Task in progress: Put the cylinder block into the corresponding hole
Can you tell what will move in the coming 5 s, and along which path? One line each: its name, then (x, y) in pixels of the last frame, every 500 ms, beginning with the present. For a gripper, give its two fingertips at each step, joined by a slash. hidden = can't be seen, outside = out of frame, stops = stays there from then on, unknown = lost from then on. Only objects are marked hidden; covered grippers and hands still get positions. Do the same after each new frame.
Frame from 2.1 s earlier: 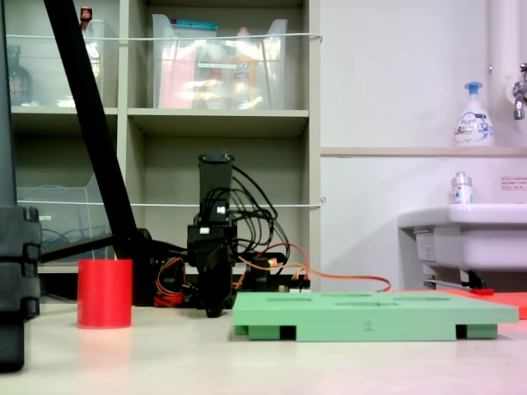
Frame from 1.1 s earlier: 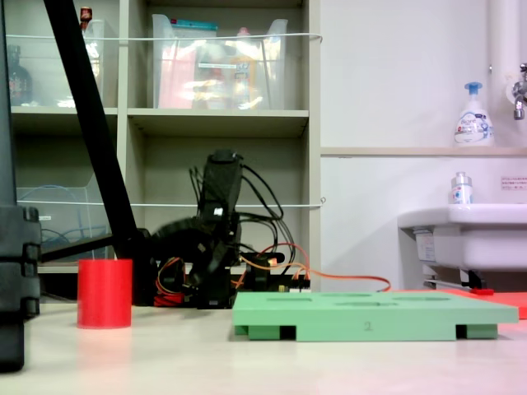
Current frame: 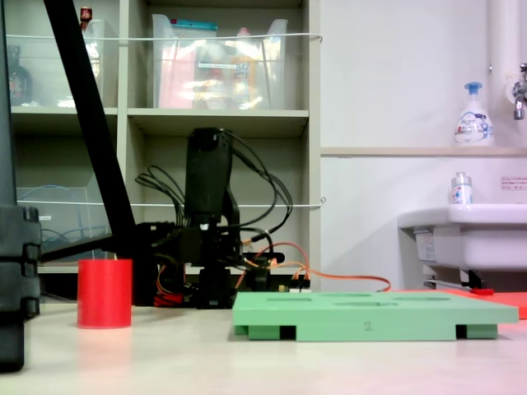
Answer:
red cylinder block: (105, 294) (104, 294) (104, 294) (102, 295) (98, 296) (98, 296) (99, 295) (108, 286) (195, 204) (330, 205) (353, 229)
gripper: (131, 329)/(167, 267) (109, 352)/(146, 286) (105, 369)/(142, 303) (110, 357)/(136, 313) (108, 368)/(145, 308) (90, 376)/(137, 306) (87, 364)/(123, 313) (96, 354)/(130, 305) (175, 271)/(215, 222) (325, 261)/(359, 214) (334, 291)/(368, 248)

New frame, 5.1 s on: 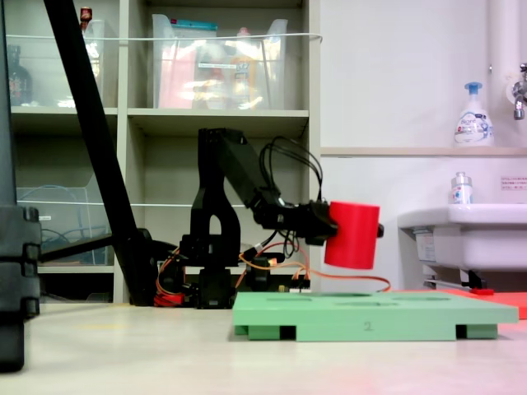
red cylinder block: (352, 235) (346, 248) (348, 261) (350, 268) (352, 275) (352, 276) (352, 277) (351, 281) (348, 290) stops
gripper: (332, 294)/(366, 251) (322, 306)/(358, 265) (322, 318)/(359, 278) (326, 329)/(363, 290) (325, 337)/(363, 298) (298, 347)/(355, 291) (310, 352)/(367, 296) (314, 349)/(369, 292) (310, 330)/(361, 272) (319, 238)/(342, 199) (219, 277)/(227, 229)

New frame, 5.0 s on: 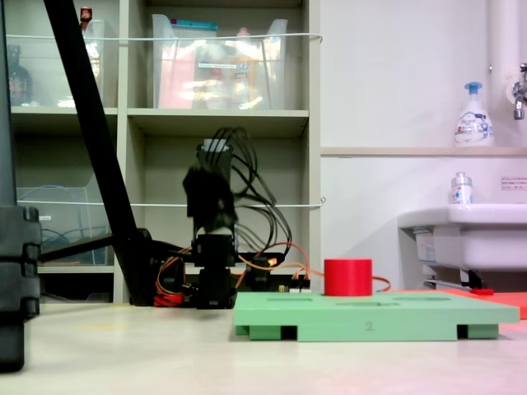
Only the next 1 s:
gripper: (219, 277)/(227, 229) (219, 351)/(221, 328) (217, 353)/(215, 330)

